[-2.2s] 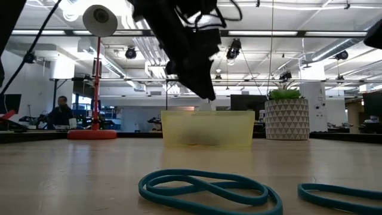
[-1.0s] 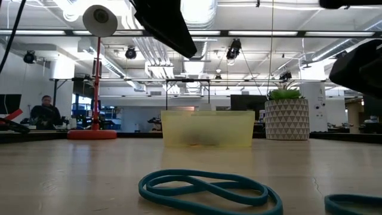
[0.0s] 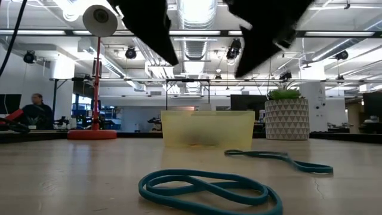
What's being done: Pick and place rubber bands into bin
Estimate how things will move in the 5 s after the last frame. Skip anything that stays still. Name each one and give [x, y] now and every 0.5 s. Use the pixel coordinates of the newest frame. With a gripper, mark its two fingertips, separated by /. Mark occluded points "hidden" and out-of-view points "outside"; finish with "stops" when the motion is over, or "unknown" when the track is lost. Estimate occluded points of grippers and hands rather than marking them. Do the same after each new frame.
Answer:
teal rubber band: [281, 161] [281, 161] [281, 161] [281, 161] [281, 161] [283, 154] [288, 145] hidden hidden hidden hidden
robot's left gripper: [177, 64]/[176, 64] [159, 70]/[156, 70] [146, 88]/[142, 91] [138, 96]/[134, 100] [135, 101]/[129, 106] [130, 105]/[123, 111] [132, 97]/[126, 102] [126, 101]/[117, 103] [140, 80]/[123, 68] [192, 85]/[154, 61] [191, 175]/[166, 195]
robot's right gripper: [241, 82]/[241, 82] [222, 69]/[222, 69] [259, 92]/[256, 96] [261, 142]/[260, 139] [250, 166]/[255, 163] [255, 175]/[255, 175] [219, 62]/[219, 62] [201, 72]/[203, 73] [239, 56]/[240, 62] [318, 33]/[309, 44] [335, 39]/[324, 49]

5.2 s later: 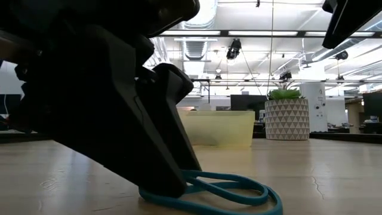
teal rubber band: [209, 192] [167, 149] [142, 81] [192, 88] hidden hidden hidden hidden hidden hidden hidden
robot's left gripper: [178, 213]/outside outside [180, 54]/[180, 54] [197, 84]/[198, 84] [198, 64]/[203, 58] [192, 23]/[195, 10] outside [110, 18]/outside [93, 37]/[83, 19] [100, 66]/[97, 52] [101, 75]/[98, 63]
robot's right gripper: [335, 39]/[325, 50] [340, 38]/[331, 50] [362, 43]/[349, 52] [355, 42]/[350, 52] [339, 39]/[341, 51] [321, 10]/[324, 28] outside/[304, 27] [310, 5]/[300, 28] [306, 30]/[300, 47] [308, 41]/[302, 58] [307, 50]/[301, 66]

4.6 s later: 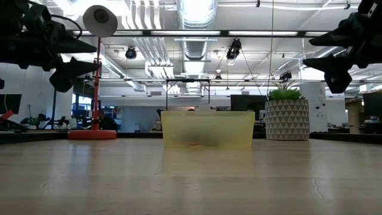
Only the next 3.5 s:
robot's left gripper: [99, 70]/[97, 57] [101, 77]/[98, 64] [101, 80]/[99, 68] stops
robot's right gripper: [307, 44]/[302, 61] [307, 46]/[302, 63] [333, 26]/[316, 45] [331, 32]/[312, 46] stops

